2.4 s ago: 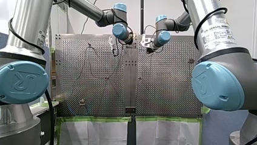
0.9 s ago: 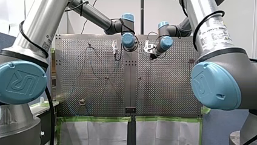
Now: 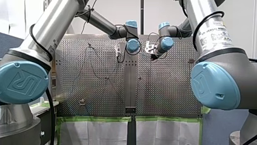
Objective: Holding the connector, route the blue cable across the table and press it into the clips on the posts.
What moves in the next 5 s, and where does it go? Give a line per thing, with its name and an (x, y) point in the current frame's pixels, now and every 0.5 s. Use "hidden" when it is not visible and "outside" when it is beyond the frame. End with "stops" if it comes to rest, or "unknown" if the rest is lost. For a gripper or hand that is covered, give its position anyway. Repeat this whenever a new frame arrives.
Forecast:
blue cable with connector: (106, 72) (106, 72) (107, 72) (107, 72) (108, 73) (109, 74) (110, 74) (110, 74) stops
robot's left gripper: (132, 47) (132, 46) (133, 47) (133, 52) (134, 66) (133, 77) (137, 75) (136, 81) (134, 79) (131, 75) (131, 75)
robot's right gripper: (152, 57) (152, 58) (152, 58) (153, 63) (154, 69) (156, 72) (156, 77) (157, 77) (158, 77) (161, 75) (162, 75)

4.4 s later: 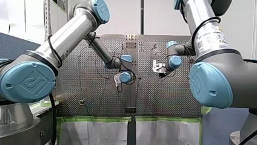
robot's left gripper: (132, 76) (130, 74) (132, 76) (135, 75) (141, 73) (153, 74) (153, 79) (154, 76) (151, 76) stops
robot's right gripper: (160, 75) (161, 75) (162, 75) (165, 76) (168, 76) (170, 75) stops

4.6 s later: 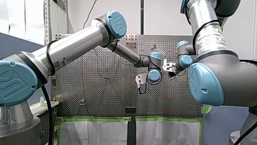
robot's left gripper: (152, 77) (151, 78) (152, 77) (154, 70) (154, 59) (154, 53) (151, 49) (148, 48) (146, 51) (147, 52) (149, 53)
robot's right gripper: (170, 74) (170, 74) (169, 74) (169, 64) (169, 53) (169, 44) (168, 44) (167, 43) (169, 46) (172, 47) (172, 47)

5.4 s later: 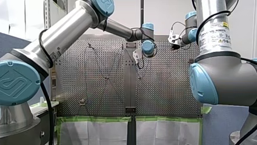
robot's left gripper: (151, 52) (152, 47) (144, 44) (142, 36) (139, 47) (138, 53) (136, 59) (133, 64) (130, 70) (126, 74) (122, 78)

